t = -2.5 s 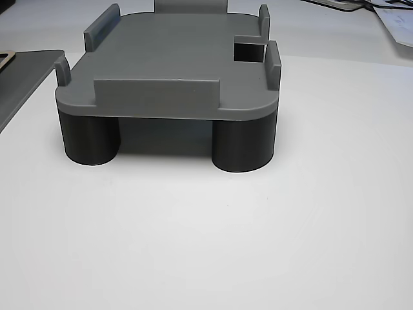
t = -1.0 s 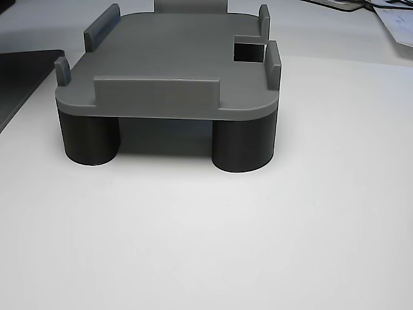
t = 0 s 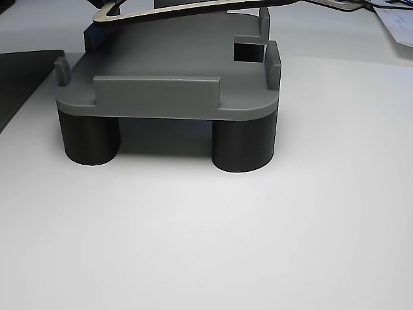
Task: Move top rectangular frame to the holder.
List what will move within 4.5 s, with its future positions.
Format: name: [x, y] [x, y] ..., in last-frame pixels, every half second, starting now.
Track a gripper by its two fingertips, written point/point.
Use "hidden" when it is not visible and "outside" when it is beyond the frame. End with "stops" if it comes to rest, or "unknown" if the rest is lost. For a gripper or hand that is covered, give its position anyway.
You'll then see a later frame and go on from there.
black rectangular frame with beige tape: [197, 3] [189, 9] [182, 16] [177, 22] [175, 28] [174, 33] [174, 33] [175, 34] [175, 38] [175, 45]
black robot gripper: [104, 11]/[116, 12] [94, 23]/[107, 23] [84, 35]/[98, 34] [78, 44]/[92, 42] [76, 48]/[91, 45] [75, 52]/[90, 48] [75, 52]/[91, 48] [76, 53]/[92, 49] outside outside

